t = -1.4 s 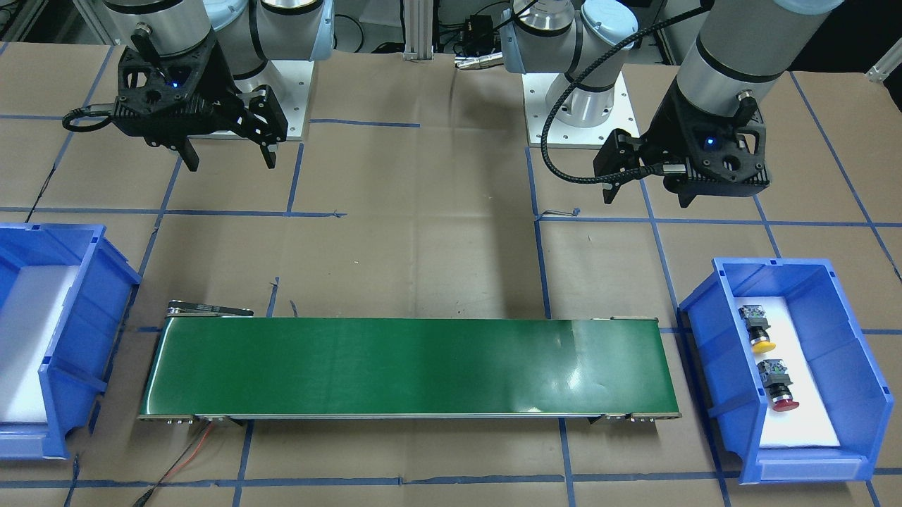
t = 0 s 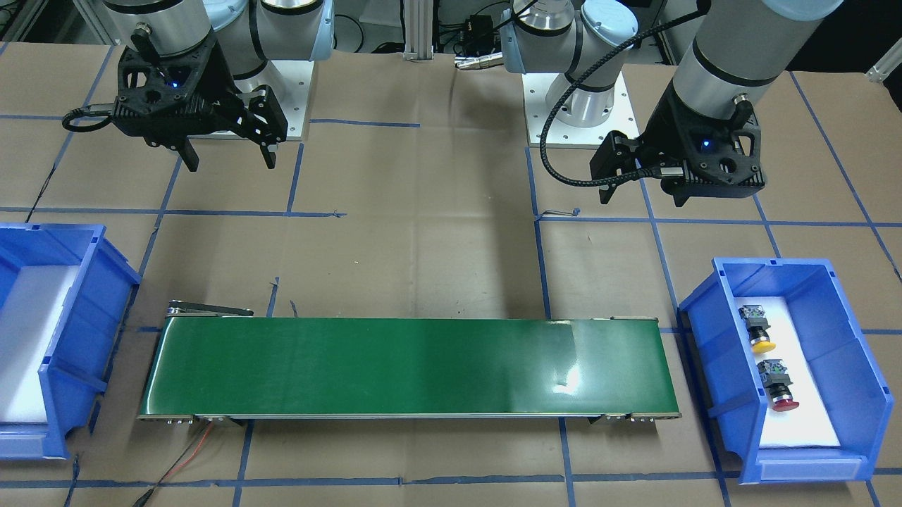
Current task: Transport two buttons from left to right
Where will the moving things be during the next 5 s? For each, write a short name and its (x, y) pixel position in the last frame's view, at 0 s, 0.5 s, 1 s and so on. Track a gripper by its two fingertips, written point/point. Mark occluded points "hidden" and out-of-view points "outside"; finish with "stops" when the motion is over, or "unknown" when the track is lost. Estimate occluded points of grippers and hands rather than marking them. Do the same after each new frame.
yellow push button: (757, 328) (757, 328) (757, 328) (757, 328) (757, 328) (757, 328) (757, 328) (758, 328) (760, 329) (762, 329) (778, 327)
robot's left gripper: (674, 202)/(607, 200) (738, 217)/(675, 220) (817, 237)/(758, 241) (862, 262)/(808, 265) (862, 283)/(810, 286) (836, 307)/(783, 308) (811, 331)/(760, 329) (788, 330)/(741, 329) (782, 324)/(736, 324) (771, 330)/(745, 330) (794, 337)/(771, 337)

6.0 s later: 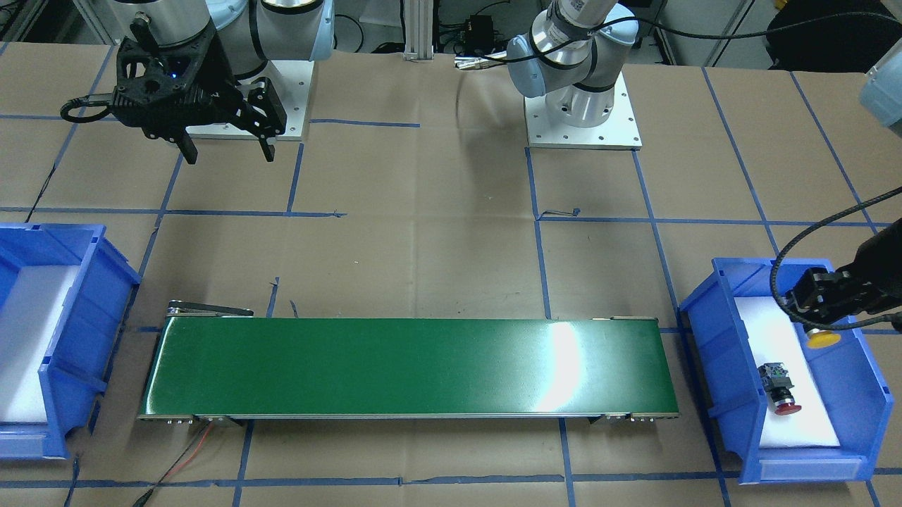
yellow push button: (816, 321) (711, 337) (632, 350) (620, 353) (607, 357) (592, 358) (577, 358) (562, 358) (548, 358) (536, 358) (521, 358)
robot's left gripper: (820, 318)/(792, 316) (714, 337)/(685, 335) (634, 349)/(607, 348) (625, 354)/(600, 353) (639, 356)/(592, 355) (649, 354)/(591, 352) (691, 345)/(627, 343) (794, 344)/(731, 343) (850, 340)/(791, 338) (837, 365)/(784, 363) (820, 382)/(769, 381)

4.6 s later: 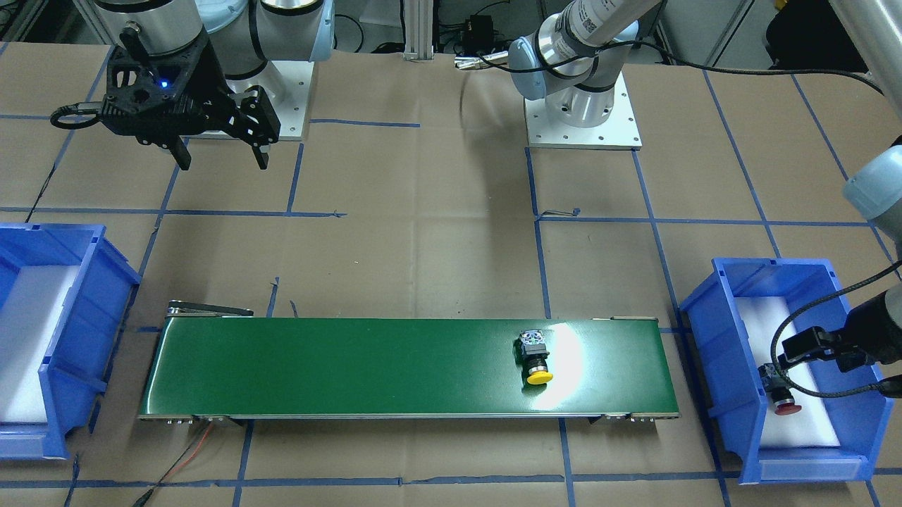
yellow push button: (534, 358) (519, 358) (503, 358) (489, 358) (475, 358) (462, 358) (449, 358) (436, 358) (423, 358) (411, 358) (396, 358)
red push button: (779, 389) (779, 389) (782, 388) (790, 385) (798, 382) (772, 368) (745, 354) (718, 343) (682, 350) (646, 357) (629, 359)
robot's left gripper: (834, 370)/(781, 368) (816, 384)/(765, 383) (805, 388)/(757, 387) (790, 391)/(767, 390) (806, 384)/(783, 384) (834, 347)/(809, 347) (811, 335)/(785, 334) (732, 343)/(705, 342) (677, 345)/(651, 345) (652, 357)/(627, 358) (643, 364)/(619, 365)

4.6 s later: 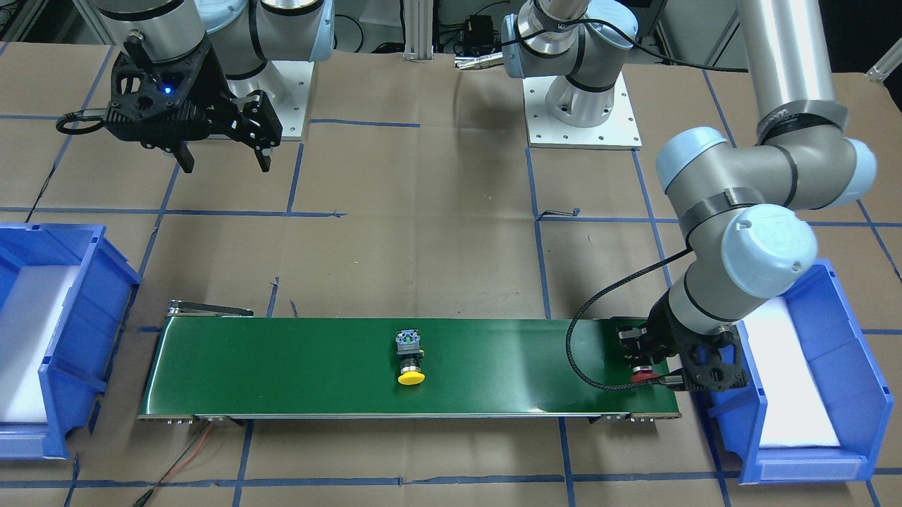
yellow push button: (409, 358) (393, 358) (378, 358) (363, 358) (347, 358) (332, 358) (317, 358) (301, 358) (287, 358) (273, 358) (229, 352)
red push button: (640, 358) (626, 359) (613, 361) (599, 362) (585, 363) (570, 363) (556, 363) (541, 363) (528, 363) (514, 363) (500, 363)
robot's left gripper: (649, 359)/(625, 360) (643, 365)/(618, 366) (666, 364)/(611, 367) (676, 349)/(618, 351) (669, 273)/(606, 273) (667, 241)/(603, 242) stops
robot's right gripper: (264, 169)/(194, 170) (264, 169)/(194, 170) (263, 169)/(192, 169) (263, 169)/(192, 170) (264, 171)/(193, 172) (265, 185)/(195, 186) (270, 247)/(201, 249) (280, 311)/(213, 315) (296, 333)/(234, 337) (299, 346)/(243, 349) (286, 350)/(247, 352)

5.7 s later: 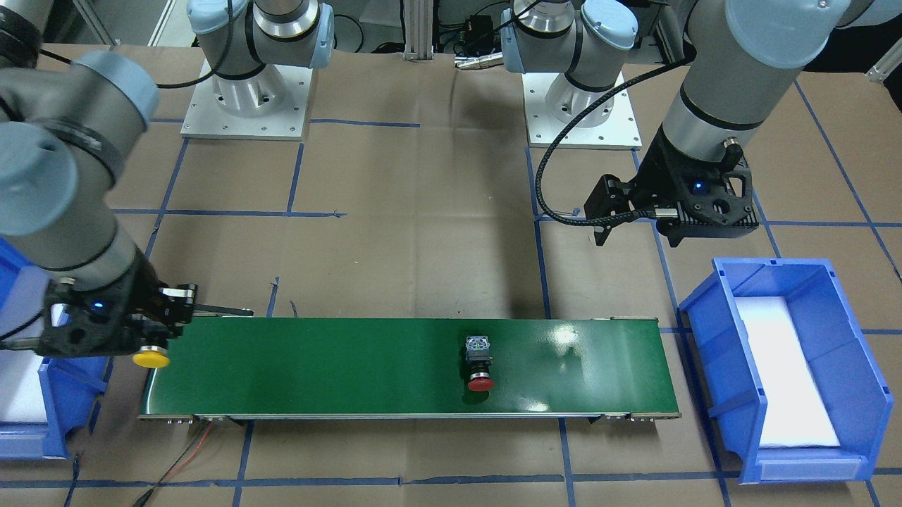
yellow push button: (154, 341) (102, 324) (49, 306) (7, 293) (28, 300) (47, 307) stops
red push button: (478, 363) (462, 363) (446, 363) (431, 363) (414, 363) (398, 363) (381, 363) (365, 363) (348, 363) (331, 363) (315, 363)
robot's right gripper: (159, 324)/(128, 325) (16, 285)/outside (3, 270)/outside (32, 291)/(6, 293) (55, 298)/(31, 301) (70, 298)/(30, 303) (61, 298)/(1, 304) (19, 291)/outside (90, 284)/(12, 280) (242, 275)/(169, 274) (301, 291)/(239, 293)

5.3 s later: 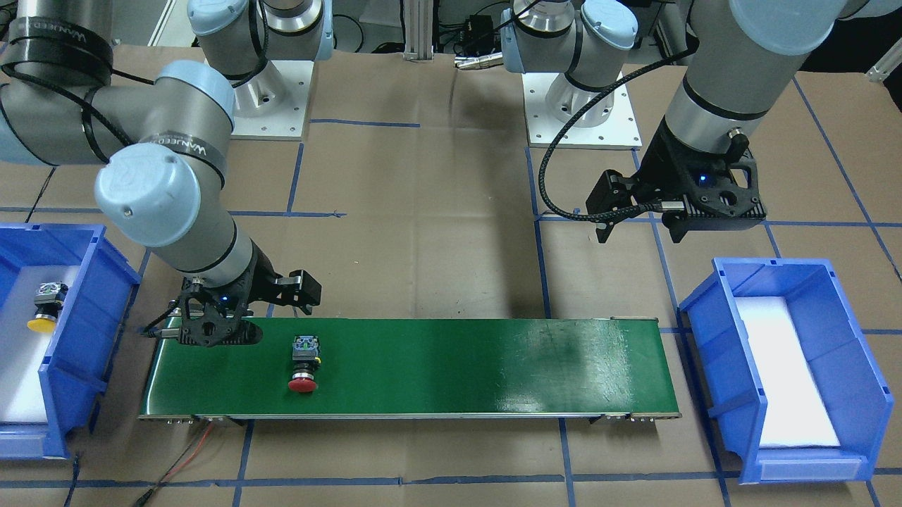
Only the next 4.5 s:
red push button: (304, 363) (291, 365) (275, 363) (259, 361) hidden hidden hidden hidden (19, 371) (21, 370)
robot's right gripper: (307, 307)/(248, 308) (310, 336)/(254, 337) (311, 352)/(258, 353) (281, 348)/(254, 348) (204, 323)/(176, 320) (41, 302)/(8, 300) outside (17, 361)/outside (44, 359)/(19, 361) (39, 354)/(2, 358)

